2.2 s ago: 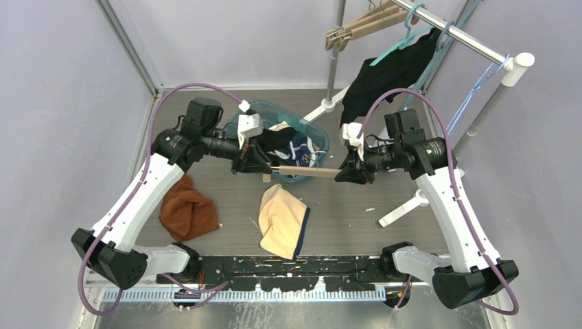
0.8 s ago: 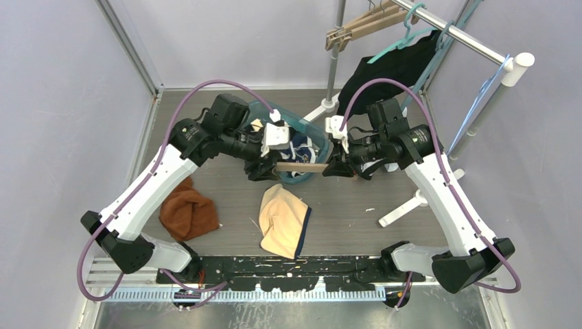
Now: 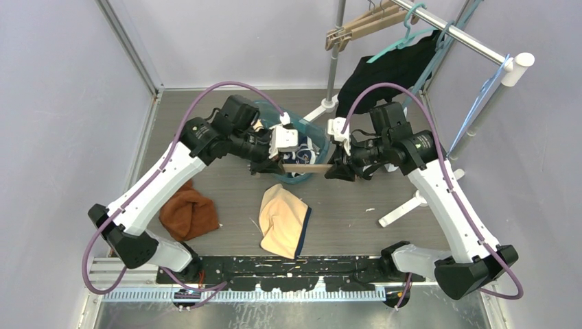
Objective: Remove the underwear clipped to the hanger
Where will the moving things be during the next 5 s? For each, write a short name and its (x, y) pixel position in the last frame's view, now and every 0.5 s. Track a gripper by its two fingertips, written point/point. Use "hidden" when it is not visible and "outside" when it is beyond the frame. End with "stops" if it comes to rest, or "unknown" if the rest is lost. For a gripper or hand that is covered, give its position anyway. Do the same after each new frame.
wooden clip hanger: (306, 169) (302, 144) (297, 118) (293, 97) (295, 96) (299, 91) (325, 52) (338, 52) (318, 64) (278, 71) (232, 77)
robot's left gripper: (284, 168)/(284, 170) (276, 127)/(276, 129) (269, 111)/(271, 112) (268, 113)/(270, 115) (268, 116)/(269, 118) (273, 110)/(275, 112) (301, 71)/(303, 73) (324, 70)/(326, 71) (293, 84)/(294, 86) (260, 100)/(262, 102) (217, 96)/(218, 97)
robot's right gripper: (325, 176)/(326, 167) (342, 133)/(362, 106) (382, 81)/(419, 60) (418, 28)/(465, 11) (406, 44)/(443, 26) (375, 74)/(406, 50) (364, 95)/(390, 73) (367, 114)/(393, 90) (346, 98)/(369, 72) (334, 125)/(352, 103) (302, 160)/(314, 141)

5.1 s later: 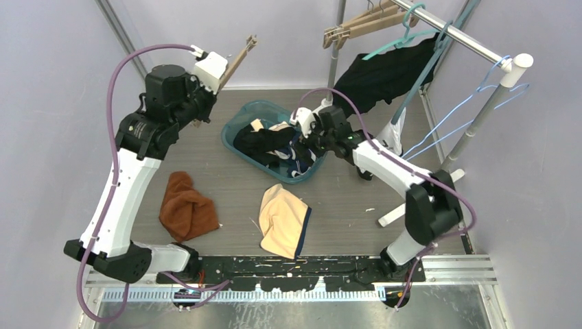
wooden clip hanger: (225, 78) (219, 82) (217, 87) (221, 85) (228, 80) (236, 59) (260, 43) (271, 48) (269, 64) (249, 94) (246, 127)
beige underwear with navy waistband: (283, 221) (283, 221) (283, 221) (281, 223) (279, 226) (276, 233) stops
teal plastic basket of clothes: (276, 142) (276, 142) (276, 142) (271, 146) (264, 153) (257, 158) stops
grey-blue plastic hanger: (436, 57) (444, 59) (452, 62) (451, 63) (446, 64) (444, 65) (438, 64) stops
white underwear with black trim: (381, 151) (378, 144) (375, 137) (372, 135) (370, 136) (367, 137) (366, 142) (366, 144) stops
robot's left gripper: (213, 96)/(215, 97) (204, 100)/(206, 101) (205, 102)/(206, 103) (210, 106)/(211, 107) (215, 98)/(216, 99) (224, 80)/(226, 82) (249, 60)/(250, 61) (259, 58)/(261, 60) (259, 79)/(261, 80) (232, 106)/(234, 108) (228, 137)/(229, 138)
robot's right gripper: (300, 157)/(312, 138) (311, 112)/(330, 103) (315, 95)/(335, 88) (308, 83)/(326, 75) (296, 92)/(311, 83) (286, 98)/(302, 88) (292, 107)/(310, 97) (299, 117)/(319, 107) (299, 132)/(318, 119) (292, 164)/(302, 140) (301, 187)/(307, 160)

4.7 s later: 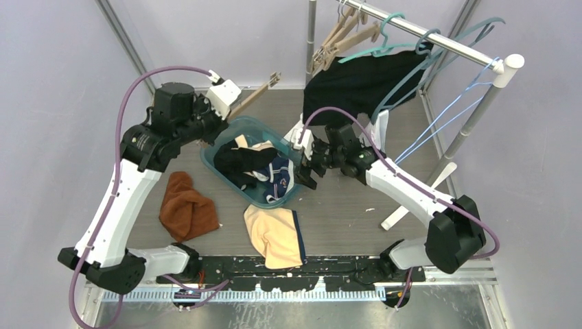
wooden clip hanger: (238, 108) (252, 141) (258, 155) (264, 168) (279, 163) (286, 169) (273, 158) (259, 147) (245, 135) (264, 85) (285, 46)
robot's left gripper: (225, 122)/(227, 123) (230, 151)/(230, 152) (243, 168)/(244, 169) (248, 171)/(248, 173) (237, 157)/(244, 187) (236, 150)/(245, 182) (243, 161)/(246, 187) (250, 170)/(250, 177) (220, 147)/(224, 154) (226, 89)/(232, 95) (254, 73)/(259, 79)
robot's right gripper: (295, 181)/(302, 156) (298, 167)/(304, 136) (294, 161)/(295, 130) (291, 168)/(291, 160) (301, 165)/(301, 162) (314, 170)/(314, 167) (316, 172)/(316, 169) (315, 171)/(314, 168) (312, 162)/(318, 135) (321, 145)/(332, 119) (336, 141)/(351, 115)

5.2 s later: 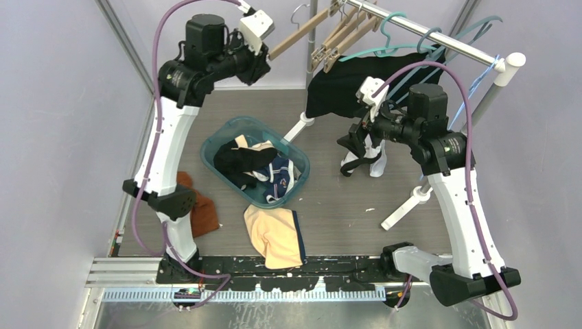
wooden clip hanger: (293, 38) (317, 27) (318, 16) (324, 18) (323, 24) (324, 29) (320, 31) stops
beige underwear with navy waistband: (276, 236) (276, 236) (276, 236) (276, 236) (276, 236) (276, 236) (276, 236) (276, 236) (276, 238) (274, 236) (270, 193)
robot's left gripper: (264, 61)/(270, 67) (295, 44)/(301, 50) (299, 32)/(305, 37) (301, 38)/(307, 43) (281, 37)/(304, 59) (235, 89)/(256, 117) (255, 202)/(250, 227) (277, 229)/(264, 249) (277, 236)/(269, 247) (274, 234)/(274, 235) (274, 167)/(274, 168)
robot's right gripper: (338, 140)/(354, 114) (347, 142)/(365, 118) (348, 144)/(366, 120) (348, 146)/(366, 123) (348, 148)/(365, 125) (347, 151)/(363, 128) (340, 172)/(352, 151) (337, 190)/(348, 172) (338, 189)/(350, 172) (340, 188)/(352, 171) (344, 186)/(357, 170)

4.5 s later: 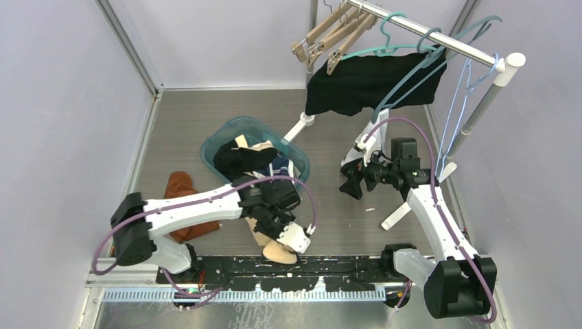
beige underwear with navy waistband: (274, 236) (270, 193) (266, 149) (263, 156) (265, 177) stops
grey-blue plastic hanger: (435, 62) (434, 62) (433, 62) (433, 62) (434, 62) (432, 62) (431, 61) (430, 59) (426, 59) (408, 61) (389, 67)
white underwear with black trim: (366, 149) (367, 149) (367, 149) (367, 149) (367, 149) (368, 149) (365, 148) (361, 147) (357, 147) (354, 156) (346, 169)
robot's left gripper: (275, 233)/(274, 234) (274, 166)/(274, 167) (258, 119)/(259, 119) (260, 169)/(260, 172) (261, 154)/(267, 179) (257, 130)/(267, 159) (254, 130)/(264, 159) (255, 133)/(265, 162) (263, 137)/(270, 167) (278, 144)/(283, 175) (294, 149)/(300, 180)
robot's right gripper: (340, 188)/(353, 171) (344, 186)/(357, 170) (344, 185)/(357, 169) (343, 182)/(356, 164) (339, 176)/(352, 153) (363, 117)/(389, 104) (380, 92)/(405, 91) (393, 75)/(405, 76) (395, 70)/(399, 71) (389, 74)/(392, 75) (368, 96)/(370, 96)

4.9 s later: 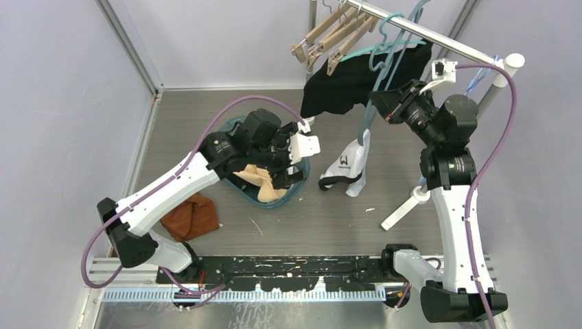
grey-blue plastic hanger: (391, 65) (378, 75) (364, 84) (361, 86) (360, 86) (360, 88) (365, 89) (363, 92) (361, 92) (362, 88) (363, 87)
white underwear with black trim: (346, 167) (341, 183) (336, 199) (338, 196) (340, 195) (333, 202) (324, 199) (309, 196) (302, 190) (315, 185) (349, 186)
robot's left gripper: (293, 149)/(298, 180) (307, 157)/(308, 188) (323, 164)/(323, 194) (335, 172)/(338, 191) (336, 186)/(337, 189) (331, 197)/(331, 197) (323, 194)/(322, 194) (300, 197)/(299, 197) (286, 183)/(286, 183) (296, 169)/(293, 178) (326, 148)/(329, 178)
robot's right gripper: (370, 93)/(372, 93) (357, 106)/(359, 106) (354, 111)/(354, 110) (353, 112)/(354, 111) (354, 111)/(355, 111) (356, 109)/(356, 109) (359, 106)/(360, 106) (361, 105)/(362, 106) (357, 106)/(358, 106) (358, 103)/(358, 104) (359, 99)/(360, 99)

